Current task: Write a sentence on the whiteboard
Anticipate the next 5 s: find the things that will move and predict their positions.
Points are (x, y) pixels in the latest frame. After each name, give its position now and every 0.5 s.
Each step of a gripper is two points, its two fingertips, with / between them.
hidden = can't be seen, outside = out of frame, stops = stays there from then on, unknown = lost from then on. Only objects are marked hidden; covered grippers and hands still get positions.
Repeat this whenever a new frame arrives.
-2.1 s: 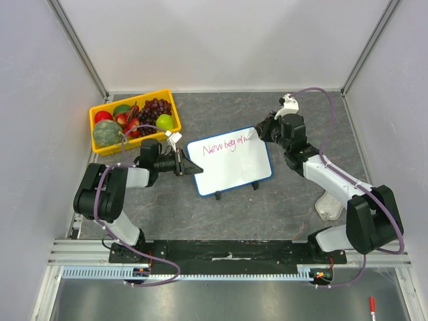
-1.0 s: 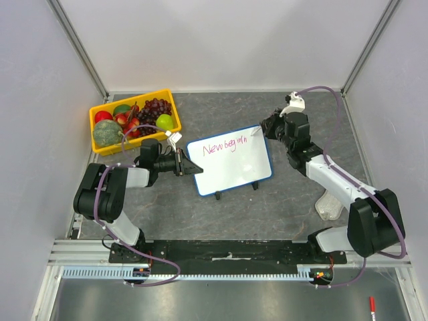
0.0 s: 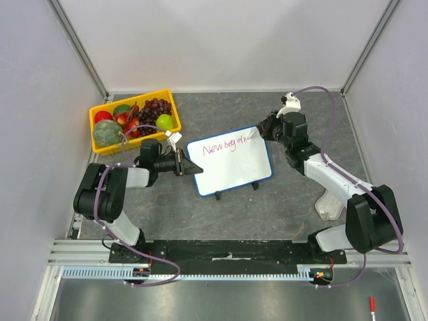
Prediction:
white marker with magenta cap: (261, 124) (262, 124) (263, 123) (263, 122) (263, 129) (261, 132) (262, 126) (267, 118) stops
robot's right gripper: (259, 124)/(260, 124) (260, 124)/(262, 125) (261, 122)/(263, 122) (262, 121)/(263, 122) (261, 129)/(262, 129) (258, 133)/(260, 133) (257, 126)/(258, 127) (266, 116)/(268, 116) (266, 117)/(267, 117) stops

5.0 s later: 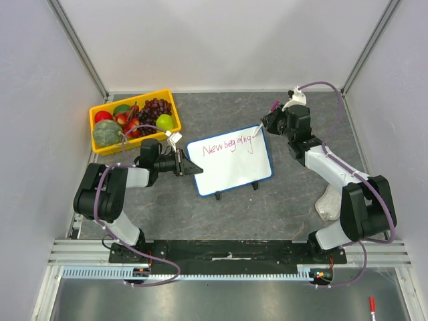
white marker with magenta cap: (266, 118) (268, 121) (264, 122) (259, 122) (257, 126) (258, 137) (256, 139) (249, 140) (243, 136) (237, 132) (236, 140)
robot's left gripper: (202, 171)/(202, 171) (202, 171)/(202, 171) (202, 171)/(202, 171) (202, 171)/(202, 171) (202, 171)/(202, 171) (198, 167)/(201, 168) (181, 148)/(194, 154) (223, 147)/(231, 156) (241, 161)/(241, 161) (233, 157)/(233, 157) (227, 165)/(227, 165)
robot's right gripper: (264, 118)/(265, 118) (266, 121)/(267, 121) (263, 121)/(264, 122) (264, 113)/(266, 113) (253, 124)/(255, 123) (254, 136)/(256, 136) (250, 139)/(252, 138) (242, 140)/(243, 140) (239, 141)/(240, 140) (232, 142)/(245, 134) (238, 150)/(241, 136)

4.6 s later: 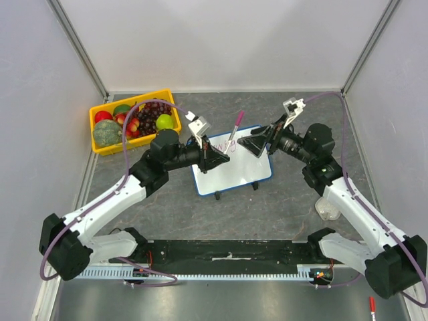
white marker with magenta cap: (233, 132) (237, 144) (239, 152) (238, 153) (239, 152) (244, 147) (246, 143) (243, 143) (242, 144) (243, 147) (242, 148)
robot's left gripper: (229, 157)/(229, 157) (228, 168)/(228, 168) (227, 175)/(227, 175) (227, 177)/(227, 177) (211, 158)/(221, 168) (181, 162)/(192, 161) (193, 165)/(200, 165) (198, 166)/(201, 166) stops
robot's right gripper: (239, 140)/(250, 131) (233, 156)/(234, 143) (230, 157)/(230, 154) (229, 159)/(229, 158) (232, 155)/(233, 154) (243, 145)/(244, 144) (240, 142)/(241, 142) (238, 142)/(238, 142) (237, 144)/(238, 144) (238, 147)/(238, 146) (238, 148)/(239, 147)

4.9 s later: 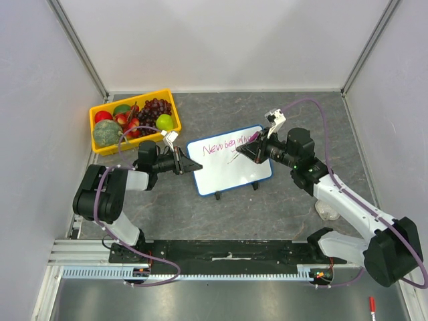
white marker with magenta cap: (243, 148) (234, 150) (226, 152) (224, 154) (221, 152) (222, 152) (224, 152) (223, 148) (222, 147) (223, 151) (224, 153)
robot's right gripper: (239, 148)/(239, 147) (227, 151)/(228, 151) (220, 152)/(221, 151) (216, 156)/(217, 155) (214, 153)/(214, 153) (215, 152)/(216, 152) (219, 150)/(220, 150) (214, 142)/(215, 141) (215, 147)/(216, 147) (217, 149)/(218, 149) (218, 153)/(219, 153)

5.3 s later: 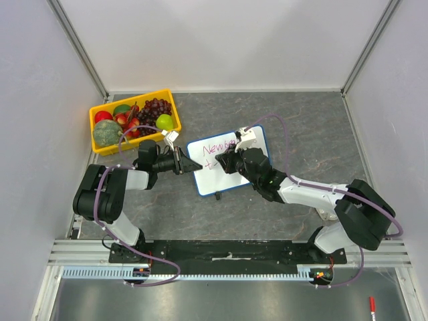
white marker with magenta cap: (225, 155) (227, 156) (226, 152) (227, 152) (226, 153) (227, 154) (229, 153) (229, 149) (227, 149) (231, 147) (233, 147)
robot's right gripper: (219, 155)/(219, 155) (221, 156)/(222, 156) (220, 151)/(221, 150) (222, 151)/(222, 151) (220, 153)/(221, 153) (221, 153)/(222, 153) (223, 153)/(224, 153) (224, 146)/(225, 146) (221, 149)/(222, 149) (225, 147)/(226, 147) (228, 145)/(229, 145)

